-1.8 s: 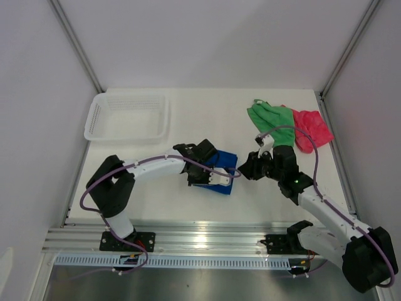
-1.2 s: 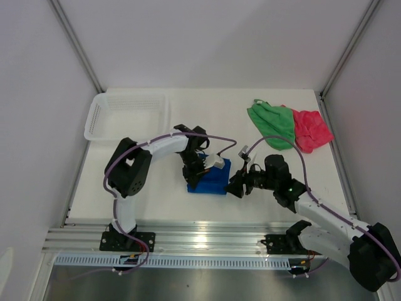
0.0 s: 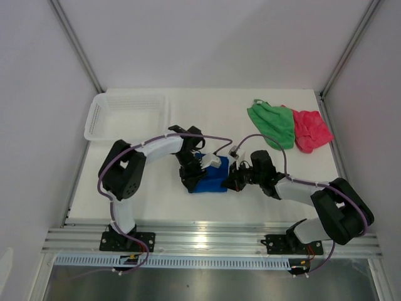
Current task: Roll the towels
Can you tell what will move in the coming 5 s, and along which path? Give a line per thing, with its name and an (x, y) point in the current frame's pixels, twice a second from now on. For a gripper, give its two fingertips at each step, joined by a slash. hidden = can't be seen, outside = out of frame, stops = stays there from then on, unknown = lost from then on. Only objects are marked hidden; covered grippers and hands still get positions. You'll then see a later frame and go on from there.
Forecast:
blue towel: (209, 174) (208, 178) (209, 180) (209, 176) (209, 172) (209, 169) (211, 167) (212, 166) (212, 165) (212, 164) (207, 173)
robot's left gripper: (192, 186)/(193, 192) (193, 190)/(193, 190) (193, 186)/(195, 189) (186, 168)/(189, 173) (196, 179)/(195, 190) (199, 177)/(196, 188) (199, 172)/(192, 191) (201, 170)/(194, 188) (200, 168)/(193, 185) (200, 169)/(198, 175) (195, 175)/(194, 178)
robot's right gripper: (221, 184)/(221, 184) (222, 185)/(222, 185) (224, 189)/(224, 189) (224, 182)/(224, 182) (223, 180)/(223, 180) (223, 180)/(223, 180) (223, 179)/(223, 179) (223, 179)/(223, 179) (223, 179)/(224, 179) (224, 178)/(227, 178) (232, 170)/(236, 169)

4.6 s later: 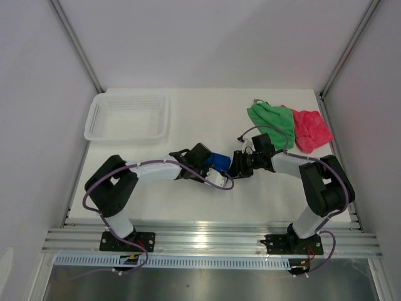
blue towel: (212, 164) (205, 175) (201, 182) (200, 182) (199, 182) (199, 182) (200, 181) (199, 180) hidden hidden hidden
robot's left gripper: (199, 170)/(198, 174) (194, 178)/(193, 181) (189, 186)/(189, 189) (188, 187)/(188, 189) (188, 187)/(188, 189) (185, 177)/(187, 183) (183, 156)/(187, 164) (200, 172)/(195, 186) (203, 174)/(197, 187) (203, 172)/(198, 186) (203, 170)/(199, 182)
robot's right gripper: (226, 177)/(229, 177) (233, 171)/(237, 169) (217, 187)/(221, 178) (212, 188)/(216, 176) (210, 183)/(210, 183) (212, 185)/(212, 185) (212, 181)/(212, 181) (211, 179)/(211, 179) (211, 179)/(211, 179) (212, 177)/(212, 177) (217, 173)/(221, 175)

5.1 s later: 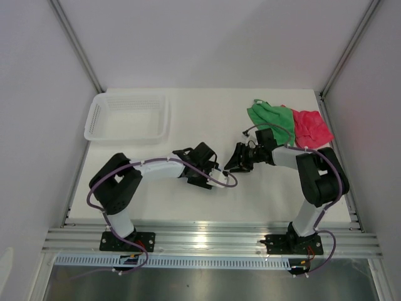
blue towel: hidden (200, 169) (187, 163) (181, 156) (179, 143) (140, 98) (135, 117) (143, 121) (153, 123) stops
robot's left gripper: (203, 169)/(199, 181) (201, 169)/(200, 174) (188, 164)/(189, 169) (181, 157)/(184, 160) (181, 140)/(184, 143) (135, 91)/(141, 94) (132, 115)/(137, 117) (153, 122)/(157, 123) (155, 125)/(164, 126) (152, 128)/(163, 129) (149, 129)/(161, 128)
robot's right gripper: (224, 169)/(229, 171) (231, 166)/(236, 168) (232, 166)/(238, 168) (234, 166)/(240, 168) (235, 165)/(240, 167) (235, 165)/(240, 167) (236, 167)/(242, 169) (237, 168)/(243, 170) stops

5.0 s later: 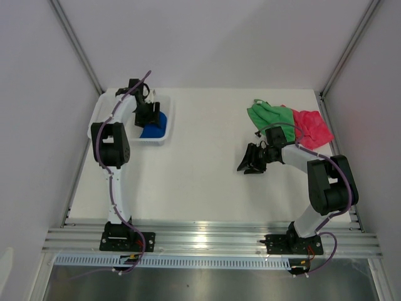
green towel: (273, 124) (273, 124) (273, 124) (273, 124) (273, 124) (272, 124) (272, 124) (271, 124) (262, 132) (244, 147) (225, 163)
robot's left gripper: (149, 129)/(160, 128) (150, 130)/(162, 129) (150, 127)/(165, 126) (145, 117)/(161, 117) (139, 106)/(157, 112) (129, 95)/(151, 110) (146, 139)/(163, 157) (139, 140)/(157, 156) (129, 141)/(150, 153) (121, 152)/(144, 159) (124, 154)/(145, 163)
robot's right gripper: (238, 169)/(244, 172) (238, 169)/(244, 172) (238, 169)/(244, 172) (238, 168)/(244, 171) (247, 154)/(255, 155) (280, 112)/(304, 115) (275, 134)/(288, 136) (274, 145)/(279, 146) (260, 145)/(260, 145) (208, 99)/(208, 99) (227, 102)/(229, 101)

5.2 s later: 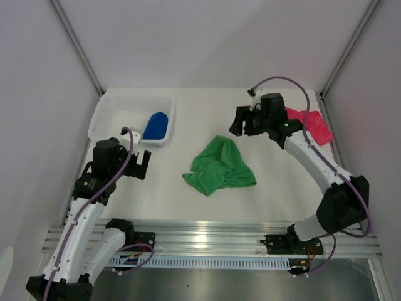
green towel: (220, 167) (220, 167) (220, 168) (220, 168) (220, 167) (231, 158) (233, 153) (225, 160) (223, 163) stops
robot's left gripper: (126, 156)/(147, 164) (158, 162)/(171, 178) (196, 161)/(205, 176) (203, 170)/(204, 172) (204, 172)/(204, 172) (199, 136)/(199, 136) (180, 112)/(180, 112) (186, 110)/(197, 122) (194, 162)/(195, 180) (193, 172)/(194, 189) (193, 179)/(194, 184)
robot's right gripper: (231, 129)/(243, 128) (245, 151)/(252, 151) (255, 183)/(262, 184) (249, 184)/(256, 185) (248, 182)/(248, 182) (263, 142)/(263, 142) (273, 133)/(273, 133) (244, 142)/(257, 144) (267, 161)/(271, 162) (261, 167)/(266, 168) (257, 167)/(263, 169)

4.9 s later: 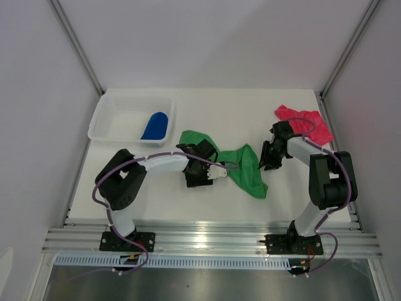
green towel: (223, 163) (225, 160) (232, 145) (232, 105) (230, 139) (229, 159) (229, 164) (228, 167) stops
robot's left gripper: (194, 176)/(194, 187) (186, 174)/(186, 174) (174, 127)/(174, 127) (162, 65)/(162, 65) (170, 137)/(170, 137) (165, 184)/(165, 184) (166, 196)/(166, 196) (165, 198)/(165, 198) (163, 201)/(163, 201) (161, 199)/(163, 206) (158, 199)/(160, 208)
robot's right gripper: (259, 167)/(264, 169) (257, 165)/(257, 165) (282, 128)/(282, 128) (311, 76)/(311, 76) (296, 141)/(296, 141) (292, 181)/(292, 181) (298, 186)/(305, 199) (287, 168)/(287, 168) (288, 190)/(290, 191) (281, 138)/(292, 145) (281, 145)/(283, 147)

